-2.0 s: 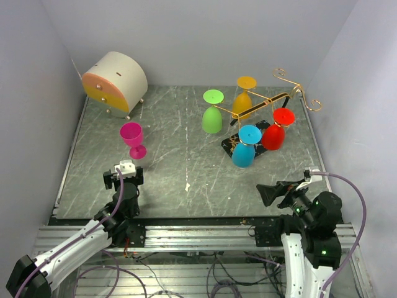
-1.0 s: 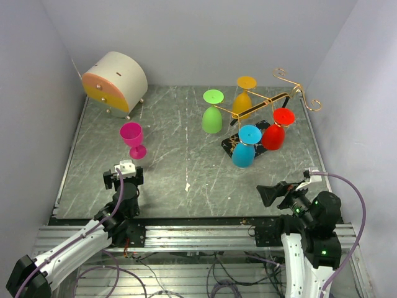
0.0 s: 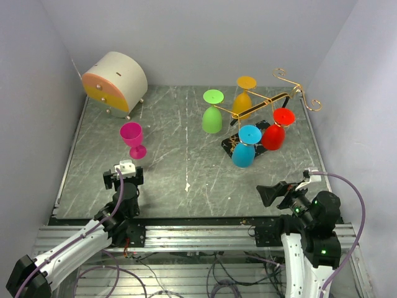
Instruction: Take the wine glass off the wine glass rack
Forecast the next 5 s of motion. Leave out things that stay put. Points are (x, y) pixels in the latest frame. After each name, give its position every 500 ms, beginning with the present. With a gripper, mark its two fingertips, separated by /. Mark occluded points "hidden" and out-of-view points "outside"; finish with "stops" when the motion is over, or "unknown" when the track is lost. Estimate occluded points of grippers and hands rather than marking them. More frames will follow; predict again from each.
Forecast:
robot's left gripper: (111, 169)/(131, 166) (111, 169)/(131, 166) (111, 169)/(131, 166) (111, 169)/(131, 166) (111, 169)/(131, 166) (111, 169)/(131, 166) (111, 169)/(131, 166) (111, 170)/(131, 166) (124, 126)/(147, 125) (155, 124)/(156, 124) (139, 128)/(150, 130)
robot's right gripper: (258, 186)/(277, 184) (258, 186)/(277, 184) (259, 185)/(277, 183) (265, 170)/(283, 167) (263, 146)/(280, 144) (262, 149)/(275, 144) (274, 145)/(276, 144) (287, 139)/(295, 138) (291, 123)/(300, 125) (288, 98)/(291, 99) (304, 103)/(312, 110)

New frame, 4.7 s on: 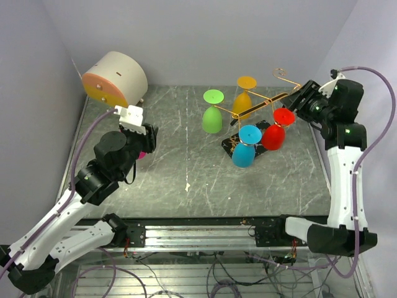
red wine glass: (277, 131) (277, 131) (277, 131) (279, 130) (282, 130) (282, 129) (286, 125) (285, 128) (283, 125) (282, 119) (300, 111)
robot's left gripper: (147, 125)/(157, 128) (137, 128)/(147, 130) stops
robot's right gripper: (283, 99)/(292, 105) (298, 109)/(304, 116) (290, 115)/(294, 121) (289, 114)/(293, 118) (290, 111)/(293, 115) (289, 112)/(290, 114) (289, 113)/(289, 114) (290, 116)/(290, 117) (285, 119)/(285, 120) (287, 109)/(287, 110) (305, 104)/(306, 105)

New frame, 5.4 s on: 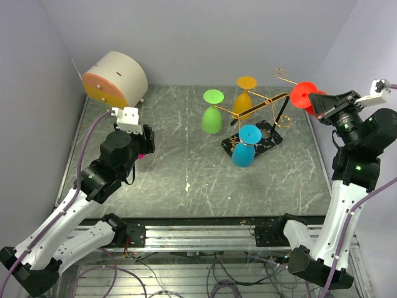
red wine glass: (310, 99) (242, 68) (192, 93) (182, 123) (180, 137) (179, 144) (162, 151) (141, 156) (139, 160) (140, 160) (144, 143)
robot's left gripper: (137, 130)/(153, 132) (127, 133)/(144, 132) (112, 137)/(128, 129) (144, 161)/(156, 152) (156, 163)/(164, 154) (166, 159)/(166, 159) (137, 164)/(137, 164) (121, 170)/(121, 170) stops
robot's right gripper: (311, 94)/(311, 94) (242, 49)/(243, 49) (169, 124)/(170, 123) (175, 154)/(176, 153) (170, 161)/(170, 161) (168, 168)/(169, 166) (188, 165)/(194, 157) (179, 132)/(189, 122) (163, 135)/(167, 125) (156, 143)/(159, 135) (147, 141)/(147, 141)

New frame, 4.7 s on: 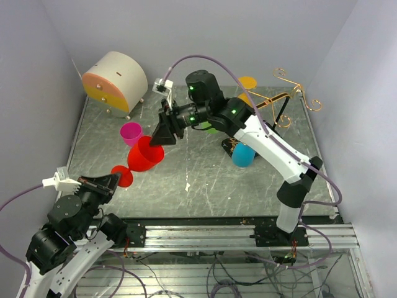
red wine glass: (140, 160) (147, 127) (154, 102) (157, 112) (156, 128) stops
robot's left gripper: (119, 172)/(119, 172) (112, 174)/(120, 165) (103, 159)/(115, 153) (103, 155)/(115, 149) stops
robot's right gripper: (150, 144)/(152, 138) (153, 121)/(153, 121) (164, 99)/(165, 98) (168, 107)/(169, 106) (166, 121)/(166, 121) (163, 126)/(165, 125) (163, 109)/(174, 104) (252, 58)/(259, 63) (258, 75)/(263, 80) (254, 81)/(258, 85) (253, 82)/(257, 86)

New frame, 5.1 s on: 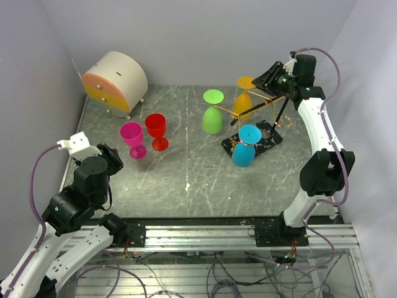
orange wine glass: (243, 100) (241, 100) (248, 99) (252, 98) (258, 98) (250, 85) (214, 76) (193, 106) (194, 132) (195, 138) (191, 143)
robot's left gripper: (103, 154)/(115, 149) (103, 154)/(115, 149) (103, 154)/(115, 149) (104, 154)/(115, 149) (104, 154)/(116, 149) (104, 154)/(117, 149) (108, 153)/(124, 147) (125, 139)/(140, 131) (157, 161)/(165, 151) (166, 171)/(172, 159) (171, 167)/(173, 162)
robot's right gripper: (253, 82)/(256, 86) (249, 79)/(253, 83) (248, 81)/(249, 81) (250, 82)/(250, 82) (262, 81)/(263, 81) (257, 70)/(258, 70) (222, 62)/(222, 62) (195, 123)/(195, 122) (182, 166)/(182, 165) (180, 166)/(180, 166) (175, 175)/(175, 174)

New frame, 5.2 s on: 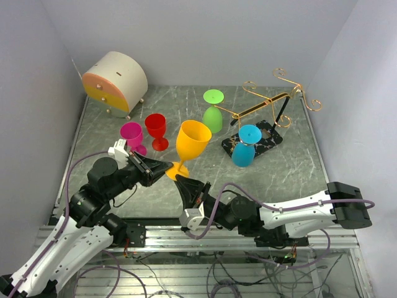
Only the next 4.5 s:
orange wine glass: (189, 147) (172, 152) (153, 159) (146, 165) (143, 166) (143, 164) (139, 155) (138, 152) (141, 157) (141, 159)
robot's left gripper: (172, 164)/(172, 164) (166, 166)/(166, 166) (128, 169)/(128, 169) (120, 177)/(120, 177) (116, 177)/(116, 177) (116, 178)/(116, 178) (86, 180)/(91, 173) (76, 178)/(82, 171) (85, 177)/(91, 171) (85, 177)/(92, 171)
robot's right gripper: (174, 176)/(175, 176) (179, 183)/(183, 174) (198, 159)/(208, 148) (167, 113)/(177, 100) (159, 152)/(162, 140) (152, 152)/(152, 151) (146, 135)/(146, 134) (150, 151)/(150, 150) (150, 147)/(151, 147) (146, 152)/(153, 146)

